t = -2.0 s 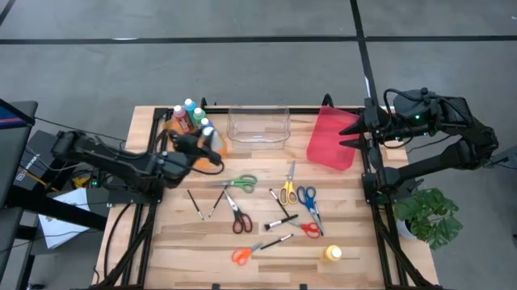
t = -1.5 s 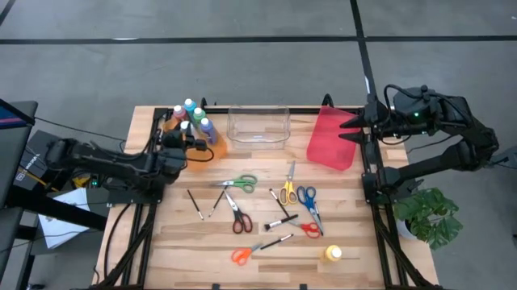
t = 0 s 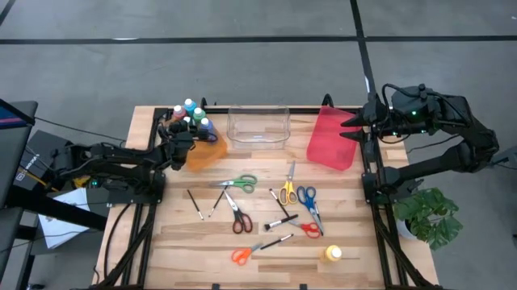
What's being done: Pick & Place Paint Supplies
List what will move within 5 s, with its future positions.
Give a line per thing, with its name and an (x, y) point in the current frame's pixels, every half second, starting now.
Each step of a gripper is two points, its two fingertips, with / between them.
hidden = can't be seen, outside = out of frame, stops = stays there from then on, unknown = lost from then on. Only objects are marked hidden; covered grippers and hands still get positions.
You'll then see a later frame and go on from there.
robot's left gripper: (185, 117)/(191, 117) (182, 115)/(188, 115) (180, 117)/(190, 117) (181, 116)/(198, 118) (181, 112)/(197, 115) (238, 144)/(242, 159) (312, 198)/(309, 220) (344, 236)/(338, 258) (342, 240)/(336, 261) stops
robot's right gripper: (340, 134)/(341, 125) (340, 135)/(341, 126) (340, 135)/(341, 126) (340, 135)/(341, 127) (341, 143)/(341, 135) stops

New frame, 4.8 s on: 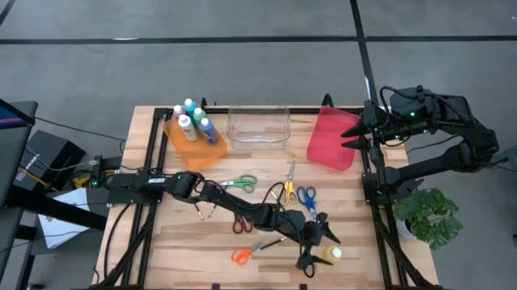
yellow paint bottle: (331, 254) (331, 254) (331, 254) (331, 254) (332, 248) (323, 222) (299, 183) (262, 167) (225, 152) (195, 139) (194, 138)
robot's left gripper: (340, 243)/(333, 263) (341, 243)/(334, 262) (343, 249)/(336, 268) (342, 252)/(338, 264) (341, 252)/(339, 259) (344, 222)/(342, 230) (303, 163)/(302, 172) (248, 126)/(249, 133) (211, 122)/(215, 126) (188, 123)/(193, 126) (186, 124)/(191, 126)
robot's right gripper: (341, 145)/(341, 137) (341, 145)/(341, 137) (341, 145)/(341, 137) (341, 145)/(341, 137) (341, 143)/(340, 135) (360, 143)/(360, 142) (334, 156)/(334, 156) (324, 166)/(324, 166) stops

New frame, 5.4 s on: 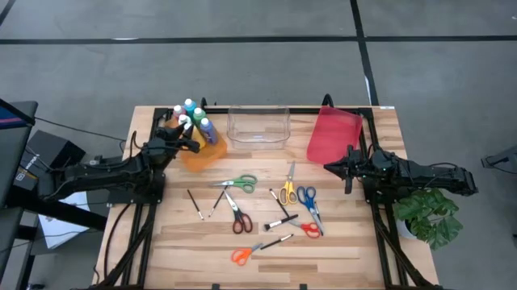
thin black paintbrush: (217, 203) (217, 203) (217, 203) (217, 203) (217, 203) (217, 203) (217, 203) (217, 203) (217, 203) (218, 202) (228, 194)
robot's left gripper: (187, 122)/(192, 124) (191, 123)/(196, 126) (189, 123)/(199, 127) (188, 114)/(203, 121) (200, 107)/(212, 118) (224, 165)/(234, 176) (215, 193)/(229, 199) (212, 200)/(225, 205) (212, 204)/(219, 207) (219, 208)/(219, 208) (226, 200)/(226, 200)

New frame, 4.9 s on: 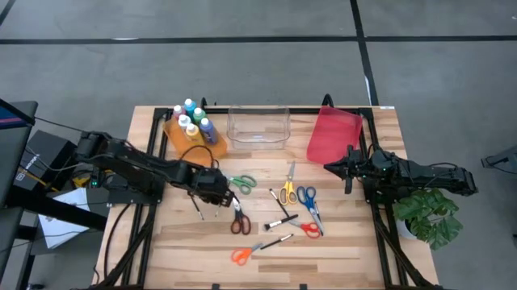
thin black paintbrush: (221, 201) (258, 166) (281, 164) stops
thin black paintbrush: (195, 205) (195, 205) (195, 205) (195, 205) (195, 205) (195, 205) (195, 205) (196, 205) (212, 195) (234, 178) (238, 156)
robot's left gripper: (223, 203)/(223, 203) (235, 173)/(235, 173) (218, 202)/(218, 202) (199, 200)/(201, 200) (187, 205)/(199, 199) (188, 207)/(197, 203) (192, 205)/(193, 205) (194, 205)/(195, 205) (206, 203)/(206, 203) (240, 179)/(240, 179) (240, 157)/(239, 157)

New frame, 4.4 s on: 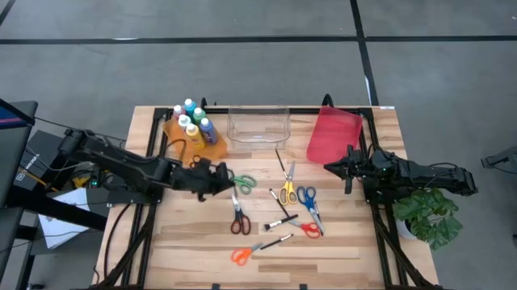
thin black paintbrush: (233, 182) (237, 160) (242, 138) (246, 116) (253, 130) (254, 142) stops
robot's left gripper: (235, 185)/(235, 185) (241, 157)/(240, 157) (240, 145)/(240, 145) (248, 113)/(248, 113) (256, 112)/(256, 112) (250, 115)/(250, 115) (237, 155)/(237, 155) (237, 175)/(239, 178) (223, 155)/(223, 155) (180, 142)/(180, 142) (185, 155)/(185, 155)
robot's right gripper: (324, 167)/(324, 166) (324, 167)/(324, 166) (324, 167)/(324, 166) (324, 167)/(324, 166) (324, 167)/(324, 166) (324, 167)/(324, 166) (324, 167)/(324, 166) (324, 165)/(324, 164) (327, 151)/(327, 151) (333, 139)/(333, 139) (327, 141)/(326, 140)

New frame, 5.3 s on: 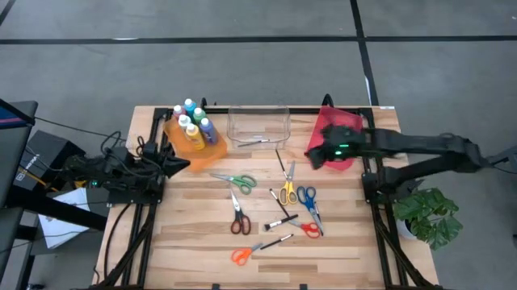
thin black paintbrush: (281, 164) (281, 164) (281, 164) (281, 164) (279, 165) (275, 170) (271, 175) (268, 178) stops
robot's left gripper: (190, 162)/(190, 162) (198, 172)/(198, 172) (202, 176)/(202, 176) (203, 176)/(203, 176) (206, 178)/(206, 178) (206, 179)/(206, 179) (206, 179)/(206, 179) (201, 176)/(201, 176) stops
robot's right gripper: (304, 154)/(308, 151) (279, 173)/(288, 166) (275, 176)/(283, 169) (278, 179)/(282, 176) (279, 176)/(279, 176) (276, 171)/(277, 171) (258, 184)/(262, 177) (262, 189)/(266, 180) (265, 185)/(266, 183) stops

